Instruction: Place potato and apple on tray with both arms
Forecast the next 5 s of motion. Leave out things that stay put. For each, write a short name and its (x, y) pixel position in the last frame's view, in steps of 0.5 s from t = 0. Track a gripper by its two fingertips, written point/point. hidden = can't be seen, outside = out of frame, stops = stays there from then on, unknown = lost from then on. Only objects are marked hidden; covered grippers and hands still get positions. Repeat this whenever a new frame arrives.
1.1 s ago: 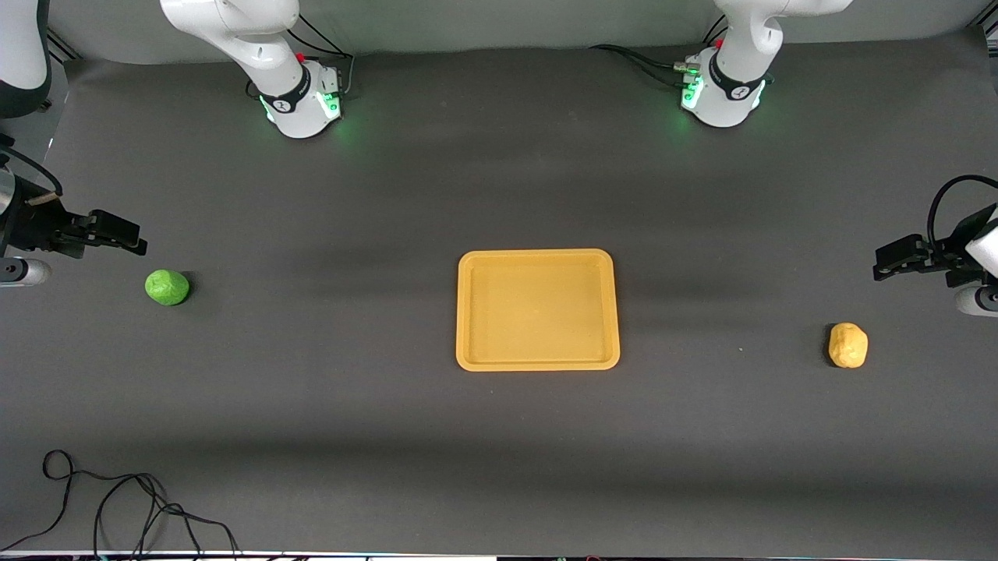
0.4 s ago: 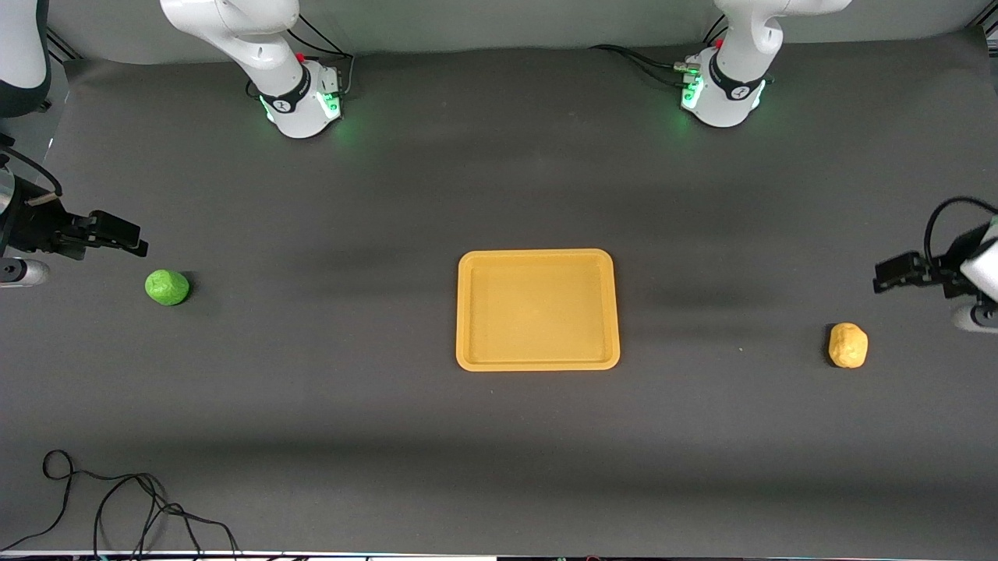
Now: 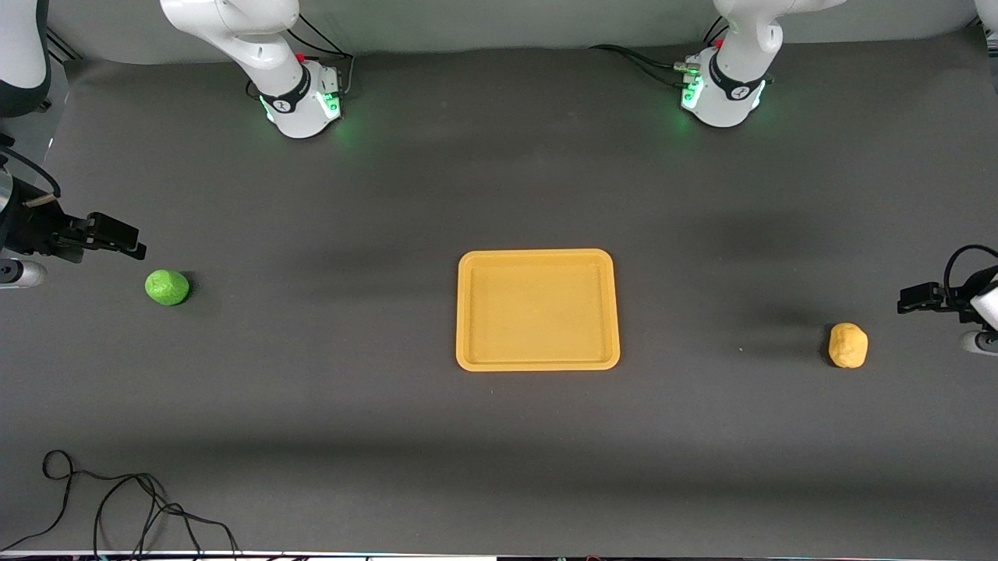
green apple: (167, 287) (167, 287) (167, 287) (167, 287) (167, 287) (167, 287) (167, 292) (166, 298) (165, 302) (195, 304) (404, 287)
yellow potato: (847, 344) (847, 344) (848, 348) (817, 360) (709, 348) hidden hidden hidden hidden (591, 307) (591, 307)
robot's left gripper: (902, 308)/(959, 316) (836, 320)/(877, 332) (839, 335)/(872, 347) (808, 353)/(833, 358) (699, 343)/(725, 341) (607, 318)/(633, 314) (578, 307)/(602, 303) (577, 302)/(611, 297) (632, 301)/(678, 291) (809, 294)/(868, 294) (853, 272)/(918, 275)
robot's right gripper: (84, 257)/(142, 254) (73, 255)/(129, 254) (3, 236)/(55, 234) (35, 245)/(82, 242) (105, 266)/(145, 264) (138, 286)/(175, 282) (151, 291)/(180, 287) (132, 311)/(160, 304) (68, 297)/(104, 288) (168, 309)/(207, 303) (394, 283)/(431, 287)

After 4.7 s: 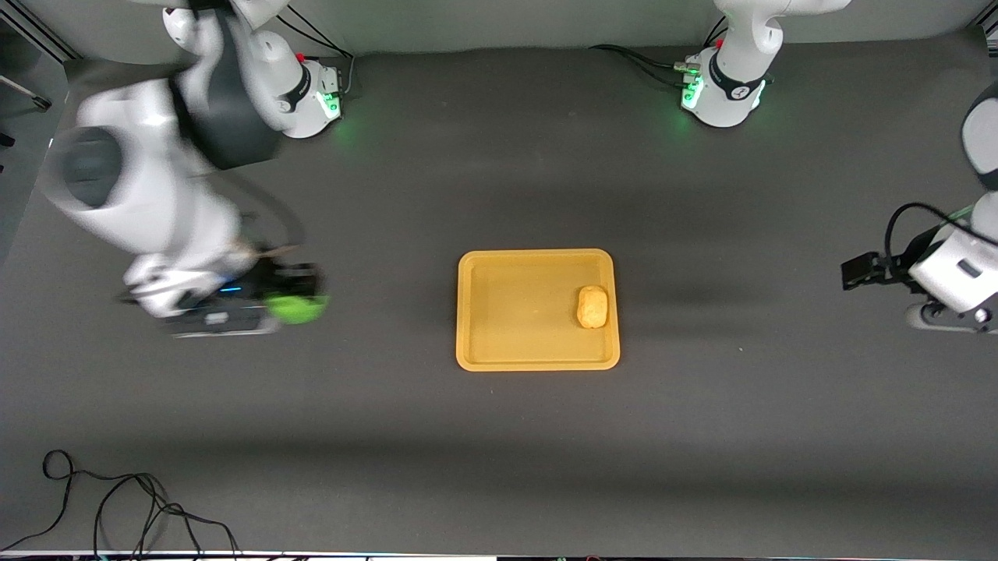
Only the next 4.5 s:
green apple: (295, 301) (486, 278) (539, 287) (535, 300) (530, 312) stops
robot's left gripper: (847, 284)/(909, 287) (858, 259)/(925, 265) (859, 247)/(926, 256) (858, 245)/(925, 254) (849, 244)/(916, 255) (864, 245)/(930, 252) (860, 245)/(926, 252) (873, 246)/(938, 251) (866, 246)/(932, 252) (857, 245)/(922, 253)
robot's right gripper: (271, 301)/(309, 299) (474, 266)/(509, 272) (520, 286)/(551, 292) (517, 307)/(545, 314) (512, 310)/(554, 319) (472, 258)/(523, 271) (303, 253)/(358, 264) (173, 240)/(226, 246) (112, 244)/(165, 247) (111, 241)/(165, 242)

